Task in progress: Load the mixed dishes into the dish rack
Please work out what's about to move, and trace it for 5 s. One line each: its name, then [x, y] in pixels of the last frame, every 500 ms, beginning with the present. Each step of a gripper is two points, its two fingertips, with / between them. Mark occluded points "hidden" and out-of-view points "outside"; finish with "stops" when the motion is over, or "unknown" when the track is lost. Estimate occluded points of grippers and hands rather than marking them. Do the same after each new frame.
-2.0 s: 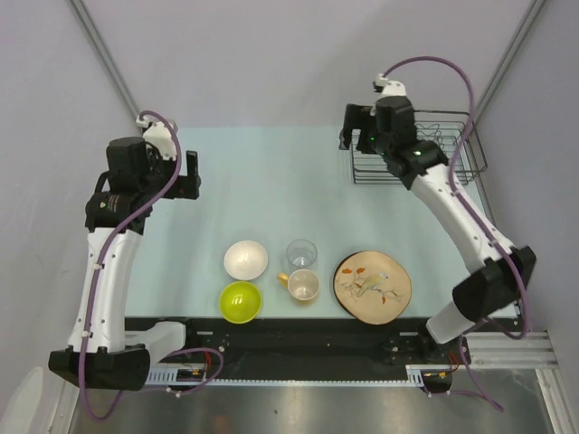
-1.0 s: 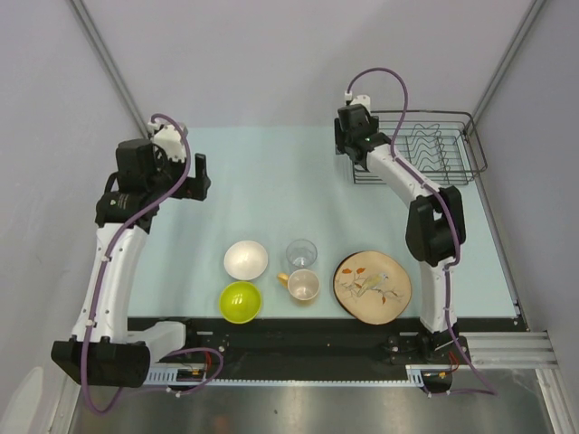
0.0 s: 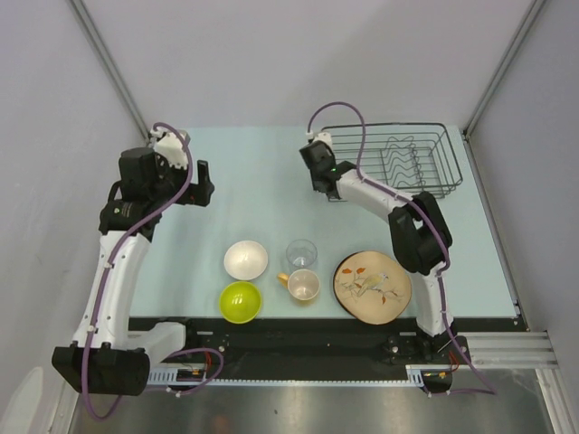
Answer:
black wire dish rack: [390, 161] [336, 172] [329, 173] [329, 173] [329, 173] [329, 173] [323, 184] [320, 188] stops
robot's left gripper: [180, 180]/[213, 186] [176, 186]/[210, 193] [194, 194]/[224, 200] [236, 177]/[263, 183] [248, 181]/[274, 188] [245, 186]/[271, 195] [238, 197]/[263, 208] [238, 190]/[264, 201] [234, 171]/[261, 183] [216, 176]/[247, 190] [216, 189]/[246, 202]
robot's right gripper: [325, 183]/[326, 182] [272, 204]/[279, 202] [277, 167]/[297, 166] [381, 152]/[401, 156] [397, 168]/[415, 173] [394, 183]/[406, 186] [388, 203]/[396, 205] [381, 215]/[398, 217] [352, 214]/[373, 215] [309, 246]/[328, 242] [313, 251]/[319, 249]

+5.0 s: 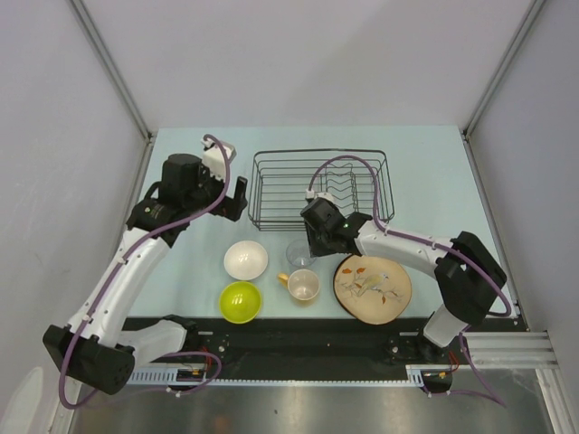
clear drinking glass: [301, 254] [300, 243] [285, 202] [278, 191] [272, 187] [264, 183] [266, 180] [265, 172] [278, 164] [279, 170] [277, 180]
robot's left gripper: [216, 189]/[246, 202] [211, 183]/[242, 199] [236, 172]/[257, 185] [254, 179]/[258, 188] [255, 182]/[259, 189] [256, 179]/[259, 184] [257, 177]/[261, 180] [257, 169]/[264, 171] [263, 153]/[280, 159] [270, 173]/[286, 186] [269, 181]/[283, 195]
robot's right gripper: [312, 251]/[320, 249] [318, 245]/[318, 245] [308, 195]/[308, 195] [287, 192]/[287, 192] [281, 190]/[281, 190] [265, 189]/[265, 189] [265, 187]/[265, 187] [289, 179]/[294, 190] [340, 172]/[349, 180] [369, 180]/[378, 190] [370, 187]/[379, 198]

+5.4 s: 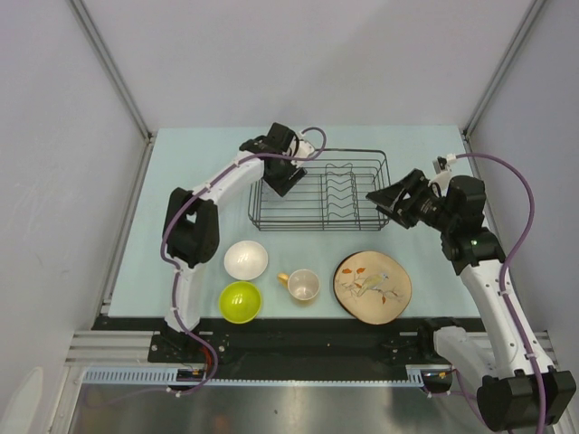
yellow mug: [301, 286] [301, 286] [301, 286] [301, 286] [301, 286] [304, 284] [302, 236] [292, 200] [284, 192] stops
robot's left gripper: [270, 178]/[285, 193] [269, 172]/[288, 192] [262, 141]/[286, 163] [228, 188]/[254, 210] [233, 203]/[258, 223] [236, 200]/[260, 221] [237, 195]/[260, 211] [261, 201]/[268, 215] [262, 196]/[268, 208] [257, 201]/[267, 216] [264, 200]/[270, 212]
robot's right gripper: [368, 195]/[378, 205] [366, 197]/[377, 209] [327, 250]/[343, 251] [319, 277]/[337, 273] [312, 284]/[328, 279] [316, 283]/[317, 283] [329, 236]/[329, 236] [298, 204]/[298, 204] [287, 202]/[287, 203] stops

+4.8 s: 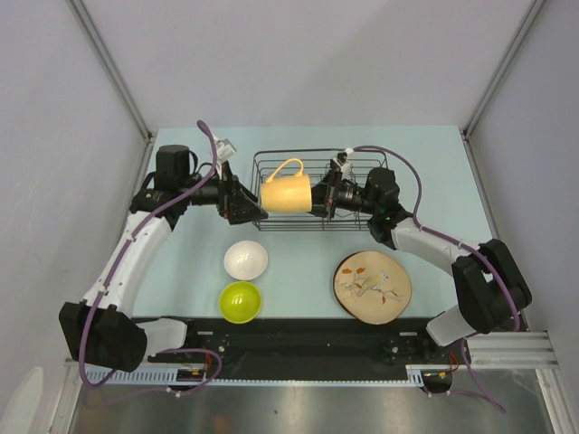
yellow mug: [286, 191] [279, 195] [276, 196] [273, 193] [267, 186] [280, 191] [282, 198] [281, 205] [280, 205] [278, 207] [276, 211]
robot's left gripper: [259, 200]/[268, 214] [270, 199]/[273, 211] [275, 203]/[277, 214] [273, 205]/[277, 214] [262, 196]/[268, 205] [267, 188]/[283, 202] [260, 193]/[275, 212] [267, 198]/[279, 219] [265, 195]/[275, 218] stops
robot's right gripper: [290, 203]/[290, 204] [279, 211]/[279, 212] [276, 208]/[276, 208] [274, 207]/[274, 211] [300, 203]/[304, 214] [346, 192]/[350, 201] [355, 196]/[360, 206] stops

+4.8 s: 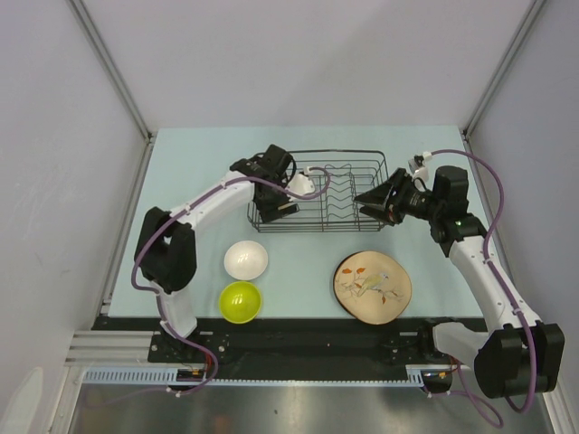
yellow mug: [276, 208] [276, 214] [274, 220] stops
white bowl: [246, 260] [246, 260] [246, 260] [246, 260] [246, 260] [246, 260] [246, 260] [246, 260] [246, 261] [241, 261] [234, 240]
robot's left gripper: [264, 197]/[272, 220] [268, 200]/[272, 223] [266, 212]/[265, 233] [262, 208]/[260, 234] [268, 190]/[267, 218] [203, 179]/[218, 210] [207, 239]/[225, 260] [215, 245]/[233, 261] [223, 249]/[236, 259] [234, 256]/[234, 256] [230, 243]/[230, 243]
robot's right gripper: [355, 199]/[361, 208] [356, 199]/[361, 208] [356, 200]/[361, 209] [356, 200]/[361, 210] [355, 201]/[362, 213] [325, 222]/[334, 229] [280, 266]/[292, 264] [280, 257]/[293, 254] [292, 241]/[304, 239] [300, 239]/[314, 237] [302, 239]/[317, 236]

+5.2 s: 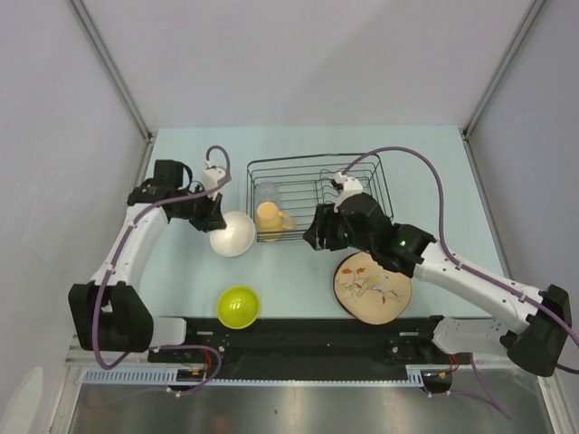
white bowl: [233, 234] [246, 189] [298, 184] [304, 188] [302, 191] [305, 188] [311, 180] [317, 171] [325, 165] hidden [364, 157]
robot's left gripper: [225, 226]/[225, 226] [241, 179]/[241, 179] [293, 172]/[293, 172] [279, 170]/[280, 170] [288, 175]/[288, 175] [293, 176]/[293, 176] [295, 176]/[298, 179] [269, 152]/[295, 174] [197, 152]/[227, 166] [189, 171]/[218, 179] [187, 175]/[216, 183]
robot's right gripper: [305, 235]/[321, 233] [341, 209]/[357, 210] [362, 200]/[378, 203] [332, 204]/[349, 206] [316, 204]/[332, 205] [313, 201]/[326, 201] [328, 196]/[329, 196] [336, 177]/[337, 177] [372, 149]/[373, 149] [386, 156]/[387, 156] [379, 152]/[380, 151]

